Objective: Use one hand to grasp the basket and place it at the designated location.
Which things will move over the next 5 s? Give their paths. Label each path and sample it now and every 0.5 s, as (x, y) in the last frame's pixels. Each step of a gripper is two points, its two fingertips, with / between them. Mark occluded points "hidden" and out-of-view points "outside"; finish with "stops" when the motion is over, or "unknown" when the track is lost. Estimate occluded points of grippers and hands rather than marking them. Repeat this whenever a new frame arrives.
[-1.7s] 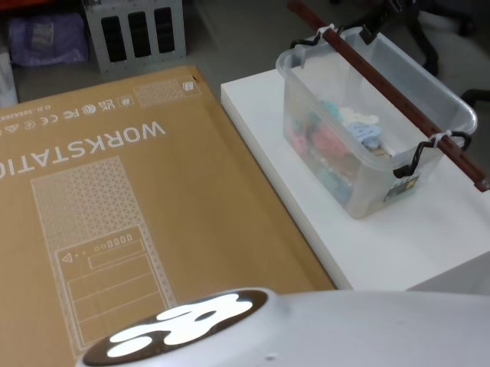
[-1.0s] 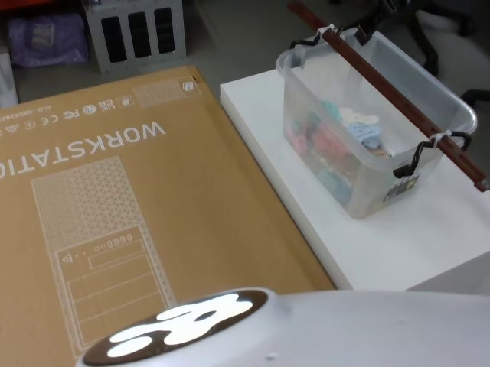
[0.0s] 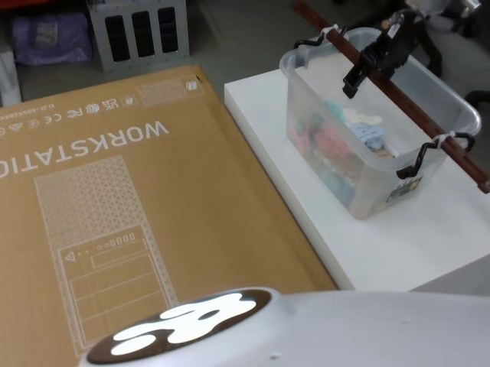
clear plastic basket with wooden handle: (371, 122) (371, 122) (371, 122) (371, 122) (371, 122) (371, 122) (367, 109) (371, 87) (380, 66) (379, 51) (349, 48)
black two-finger gripper: (348, 95)/(385, 79) (348, 102)/(386, 84) (348, 104)/(386, 86) (353, 102)/(382, 88) (359, 99)/(376, 91) (360, 98)/(374, 92) (358, 86)/(371, 80) (363, 62)/(376, 55) (372, 36)/(385, 29) (368, 17)/(381, 11) (338, 15)/(351, 7)

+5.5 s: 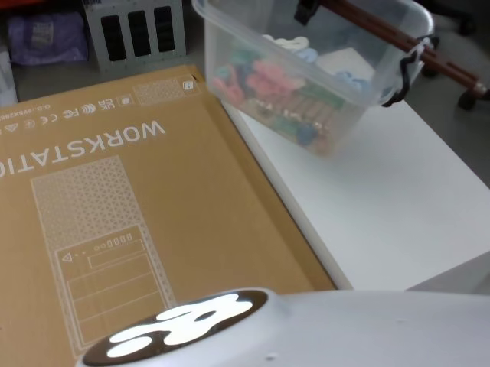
clear plastic basket with wooden handle: (308, 54) (274, 66) (239, 78) (215, 87) (198, 94) (183, 112) (172, 136) (174, 160) (175, 174) (169, 192) (170, 204)
black two-finger gripper: (301, 22)/(311, 15) (267, 36)/(275, 27) (234, 50)/(239, 40) (210, 63)/(212, 51) (191, 75)/(191, 62) (176, 93)/(173, 80) (166, 118)/(162, 106) (168, 141)/(162, 128) (169, 156)/(163, 144) (163, 176)/(156, 165) (163, 188)/(157, 177)

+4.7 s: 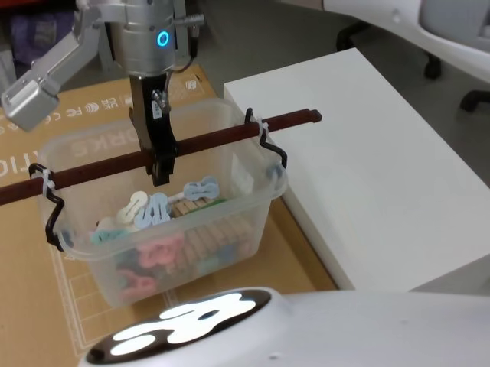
clear plastic basket with wooden handle: (168, 200) (171, 207) (175, 212) stops
black two-finger gripper: (161, 184)/(155, 173) (165, 191)/(159, 180) (169, 197)/(164, 187) (172, 202)/(167, 191) (175, 209)/(170, 198) (176, 210)/(168, 195) (179, 218)/(161, 178) (182, 211)/(162, 169) (185, 200)/(165, 161) (188, 190)/(168, 154) (192, 183)/(168, 146)

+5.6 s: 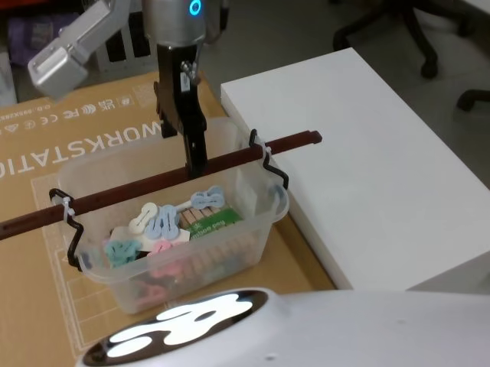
black two-finger gripper: (198, 176)/(169, 136) (199, 145)/(174, 102) (201, 128)/(178, 83) (203, 126)/(180, 80) (205, 134)/(184, 89) (202, 153)/(181, 112) (196, 182)/(170, 143) (188, 198)/(162, 161) (192, 206)/(168, 170) (194, 211)/(171, 174) (194, 212)/(172, 175)

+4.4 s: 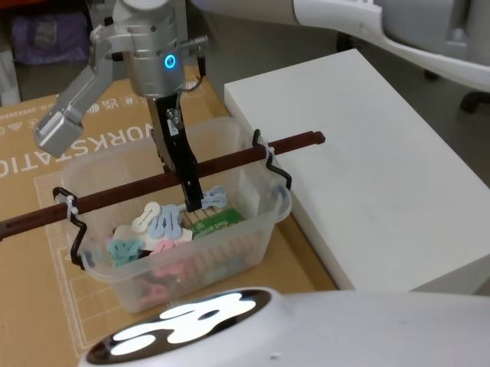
clear plastic basket with wooden handle: (176, 214) (176, 214) (176, 214) (176, 214) (176, 212) (175, 210) (176, 195) (179, 171) (184, 145) (194, 122) (214, 105)
black two-finger gripper: (194, 210)/(171, 174) (194, 212)/(171, 175) (194, 211)/(173, 177) (191, 207)/(175, 184) (188, 202)/(178, 188) (185, 199)/(178, 189) (185, 184)/(179, 174) (187, 160)/(181, 149) (191, 135)/(185, 124) (201, 112)/(196, 100) (219, 94)/(217, 82)

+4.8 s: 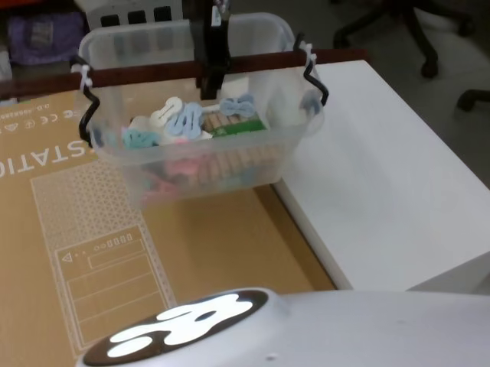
clear plastic basket with wooden handle: (202, 109) (231, 99) (261, 88) (288, 79) (314, 85) (334, 89) (352, 93) (368, 100) (369, 110) (379, 121) (390, 132)
black two-finger gripper: (208, 99)/(205, 86) (235, 87)/(235, 76) (262, 76)/(265, 65) (286, 64)/(291, 54) (310, 69)/(318, 59) (329, 72)/(339, 63) (346, 74)/(358, 67) (359, 81)/(373, 74) (359, 92)/(373, 86) (369, 103)/(383, 98) (380, 114)/(394, 109)

